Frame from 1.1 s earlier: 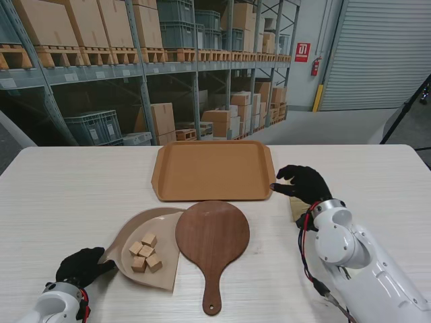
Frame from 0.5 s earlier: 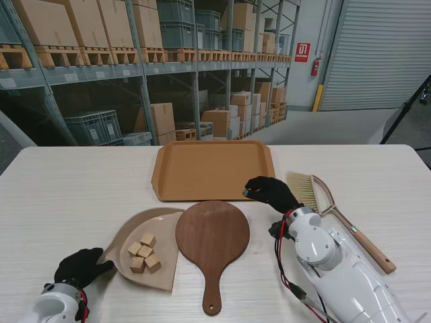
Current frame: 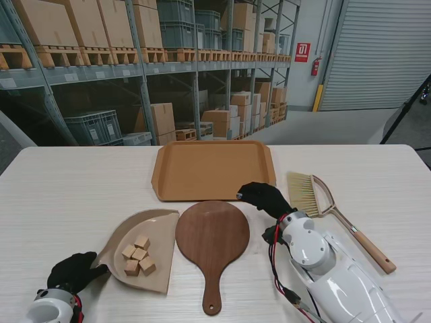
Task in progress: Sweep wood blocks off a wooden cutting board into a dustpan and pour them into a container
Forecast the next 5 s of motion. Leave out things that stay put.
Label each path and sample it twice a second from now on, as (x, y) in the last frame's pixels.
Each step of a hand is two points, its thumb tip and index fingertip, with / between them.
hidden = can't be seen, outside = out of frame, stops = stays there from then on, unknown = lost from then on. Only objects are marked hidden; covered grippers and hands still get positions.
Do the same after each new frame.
beige dustpan: (133, 252) (126, 249) (124, 237) (129, 212) (141, 187) (151, 175) (158, 175) (159, 175) (157, 172) (155, 167) (143, 164)
small wood block: (141, 242) (133, 240) (131, 230) (135, 205) (147, 182) (156, 171) (162, 170) (166, 170) (181, 166) (201, 161) (201, 161)
small wood block: (129, 252) (121, 250) (119, 240) (123, 215) (135, 190) (143, 178) (150, 176) (153, 175) (161, 173) (193, 172) (193, 172)
small wood block: (139, 256) (132, 252) (129, 242) (133, 217) (145, 192) (153, 179) (159, 178) (163, 177) (181, 172) (206, 169) (207, 170)
small wood block: (132, 267) (125, 264) (124, 254) (127, 228) (139, 203) (148, 188) (153, 185) (155, 184) (168, 180) (202, 176) (203, 177)
small wood block: (147, 266) (141, 260) (140, 250) (143, 224) (154, 200) (161, 184) (166, 183) (171, 183) (191, 177) (212, 177) (213, 177)
left hand: (106, 269)/(95, 255) (99, 267)/(86, 255) (98, 258)/(82, 248) (103, 231)/(88, 220) (116, 204)/(102, 193) (128, 188)/(114, 178) (134, 183)/(122, 171) (136, 179)/(125, 167) (135, 174)/(125, 160) (132, 168)/(122, 154) (120, 168)/(109, 154)

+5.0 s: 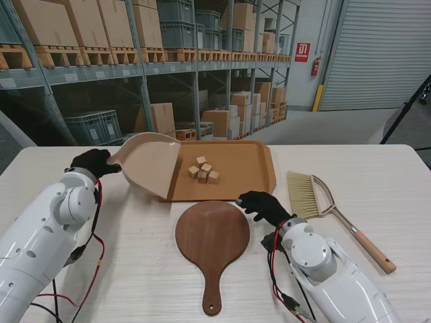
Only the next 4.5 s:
beige dustpan: (143, 164) (122, 187) (114, 204) (115, 209) (115, 213) stops
left hand: (120, 168)/(109, 154) (97, 195)/(85, 182) (90, 215)/(78, 203) (91, 223)/(78, 211) (90, 230)/(75, 216) (104, 211)/(89, 198) (132, 182)/(119, 173) (177, 168)/(171, 166) (191, 186)/(194, 192) (189, 192)/(194, 199)
right hand: (237, 201)/(240, 197) (237, 201)/(240, 198) (238, 202)/(241, 198) (240, 202)/(242, 198) (240, 203)/(243, 199) (241, 199)/(243, 194) (239, 189)/(241, 185) (225, 182)/(226, 177) (222, 191)/(224, 186) (222, 188)/(224, 183)

